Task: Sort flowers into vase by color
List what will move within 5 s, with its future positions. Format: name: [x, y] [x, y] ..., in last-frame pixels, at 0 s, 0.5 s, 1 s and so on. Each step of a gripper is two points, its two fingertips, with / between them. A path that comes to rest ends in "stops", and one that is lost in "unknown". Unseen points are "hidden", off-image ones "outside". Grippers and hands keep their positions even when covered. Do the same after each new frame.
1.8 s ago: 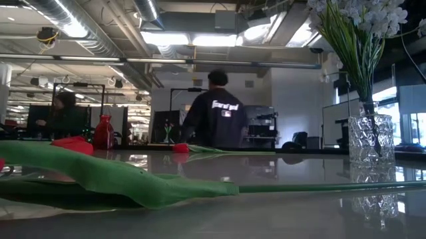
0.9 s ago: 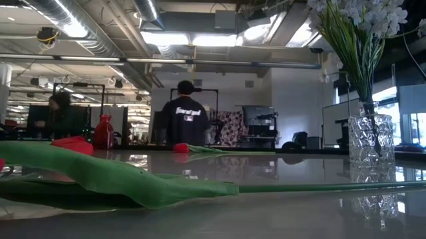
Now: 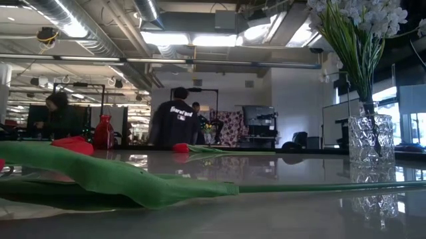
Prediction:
red tulip with green stem: [61, 150] [61, 150] [61, 150] [54, 149] [91, 108] [139, 57] [128, 54] [117, 57] [111, 61] [105, 75] [102, 83]
robot's left gripper: outside [36, 15]/[56, 2] [3, 133]/[27, 136] [31, 166]/[49, 168] [69, 143]/[69, 143] [146, 41]/[146, 41] [128, 33]/[128, 33] [118, 29]/[118, 29] [114, 32]/[114, 32] [105, 47]/[107, 48] [97, 70]/[106, 70]

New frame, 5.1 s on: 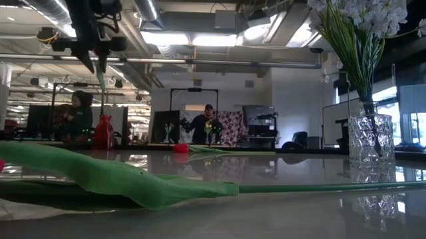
red tulip with green stem: [212, 150] [212, 150] [212, 150] [212, 150] [212, 150] [212, 150] [213, 151] [207, 150] [174, 135] [156, 129] [170, 146]
robot's left gripper: [95, 73]/[104, 73] [93, 77]/[104, 76] [79, 56]/[90, 54] [134, 68]/[144, 62] [177, 111]/[188, 106] [188, 141]/[193, 134] [186, 155]/[188, 148] [186, 153]/[186, 152] [150, 114]/[150, 114] [124, 106]/[125, 106] [128, 135]/[138, 132]

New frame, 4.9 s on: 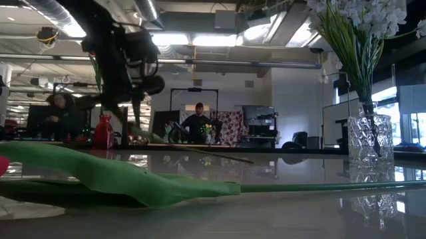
red tulip with green stem: [168, 144] [178, 155] [180, 156] [180, 156] [177, 127] [169, 59] [155, 28] [134, 30] [121, 46] [117, 60] [115, 70]
robot's left gripper: [131, 132]/[140, 130] [119, 139]/[132, 136] [125, 146]/[138, 143] [140, 158]/[151, 153] [147, 142]/[148, 142] [172, 31]/[172, 31] outside outside [123, 29]/[123, 29] [123, 37]/[123, 37] [123, 41]/[123, 41]

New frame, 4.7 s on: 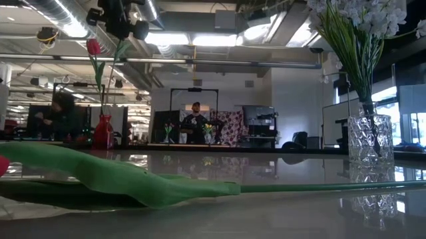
red tulip with green stem: [116, 65] [114, 74] [113, 82] [112, 91] [116, 93] [120, 95] [121, 94] [122, 94] [122, 94] hidden hidden
robot's left gripper: [123, 38]/[123, 38] [122, 49]/[122, 49] [116, 61]/[119, 62] [113, 67]/[122, 69] [120, 49]/[129, 48] [146, 15]/[152, 9] outside outside outside outside [68, 119]/[51, 112]

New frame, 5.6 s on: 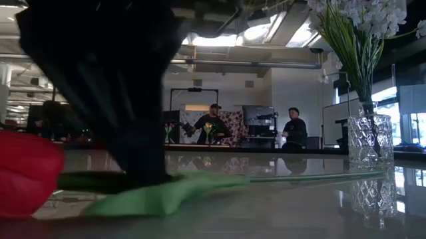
robot's left gripper: [152, 190]/[157, 197] [194, 27]/[194, 27] outside outside outside outside outside outside outside outside outside

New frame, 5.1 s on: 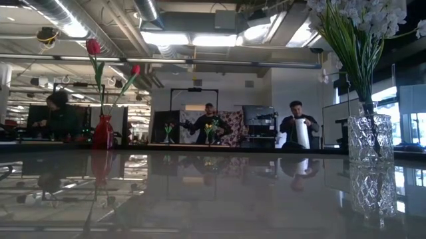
red tulip with green stem: [99, 81] [99, 81] [99, 81] [99, 81] [100, 82] [102, 84] [103, 85] [104, 80] [105, 77] [100, 85] [91, 86]
red tulip with broad green leaves: hidden [140, 27] [124, 69] [120, 79] [119, 81] [118, 84] [116, 88] stops
robot's left gripper: outside outside [129, 51]/[130, 51] [128, 56]/[128, 56] [120, 60]/[121, 61] [112, 68]/[113, 68] [114, 81]/[121, 82] [121, 64]/[131, 65] [118, 69]/[128, 70] [122, 77]/[123, 77] [140, 66]/[140, 66]

